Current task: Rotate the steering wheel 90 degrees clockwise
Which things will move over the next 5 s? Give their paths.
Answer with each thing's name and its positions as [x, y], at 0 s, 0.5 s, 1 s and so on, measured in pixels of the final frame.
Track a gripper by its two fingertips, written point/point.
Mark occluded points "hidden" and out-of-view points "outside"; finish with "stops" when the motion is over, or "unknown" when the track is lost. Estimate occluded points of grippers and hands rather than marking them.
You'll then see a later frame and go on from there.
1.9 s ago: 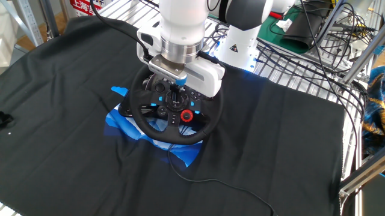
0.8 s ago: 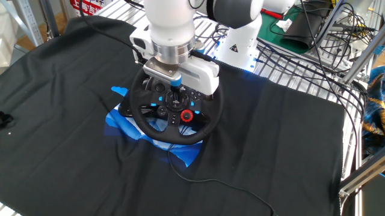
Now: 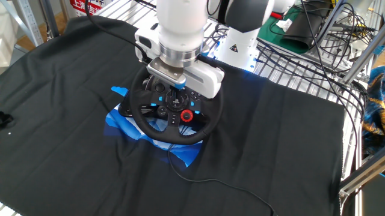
gripper: [176, 96]/[176, 96] [172, 93]/[172, 93] [172, 94]/[172, 94] [172, 94]/[172, 94] [173, 93]/[173, 93] [173, 93]/[173, 93] [167, 88]/[167, 88] [156, 82]/[156, 82] [144, 77]/[144, 77] stops

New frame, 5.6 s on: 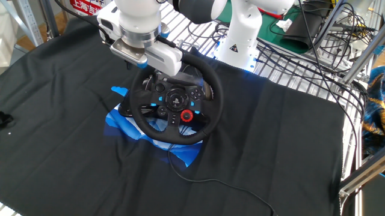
gripper: [143, 76]/[143, 76] [138, 73]/[148, 78] [128, 66]/[153, 79] [129, 64]/[153, 77] [131, 64]/[155, 77] [132, 65]/[156, 78] [132, 65]/[156, 79] [132, 65]/[156, 79] [132, 65]/[156, 79] [140, 69]/[149, 75] [140, 69]/[149, 75]

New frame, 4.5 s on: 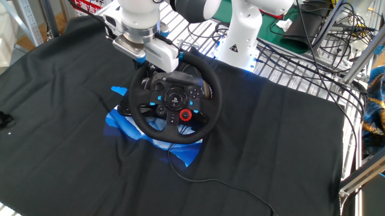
gripper: [140, 69]/[149, 75] [140, 69]/[149, 75] [141, 69]/[148, 75] [140, 68]/[148, 75] [140, 68]/[148, 75] [141, 67]/[149, 74] [141, 65]/[149, 71] [144, 61]/[151, 68] [147, 59]/[155, 67] [154, 56]/[160, 64] [158, 55]/[164, 62]

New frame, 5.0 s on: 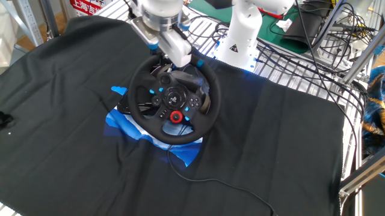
gripper: [155, 55]/[162, 63] [162, 53]/[168, 61] [164, 53]/[170, 61] [170, 51]/[176, 59] [173, 51]/[178, 59] [175, 51]/[180, 60] [175, 52]/[180, 61] [175, 53]/[179, 61] [176, 53]/[180, 62] [177, 54]/[181, 62] [179, 54]/[183, 62]

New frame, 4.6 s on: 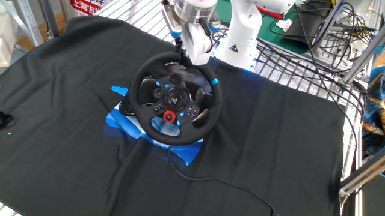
gripper: [178, 54]/[182, 63] [180, 54]/[183, 62] [182, 54]/[185, 63] [184, 54]/[187, 63] [186, 54]/[189, 63] [186, 55]/[190, 63] [186, 55]/[190, 63] [187, 55]/[191, 63] stops

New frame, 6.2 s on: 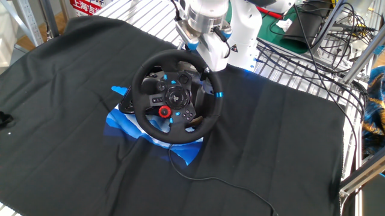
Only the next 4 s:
gripper: [189, 56]/[194, 63] [190, 60]/[203, 79] [190, 60]/[203, 79] [193, 61]/[201, 75] [196, 59]/[202, 72] [196, 60]/[201, 73] [195, 61]/[199, 73] [191, 60]/[195, 72] [189, 60]/[193, 71]

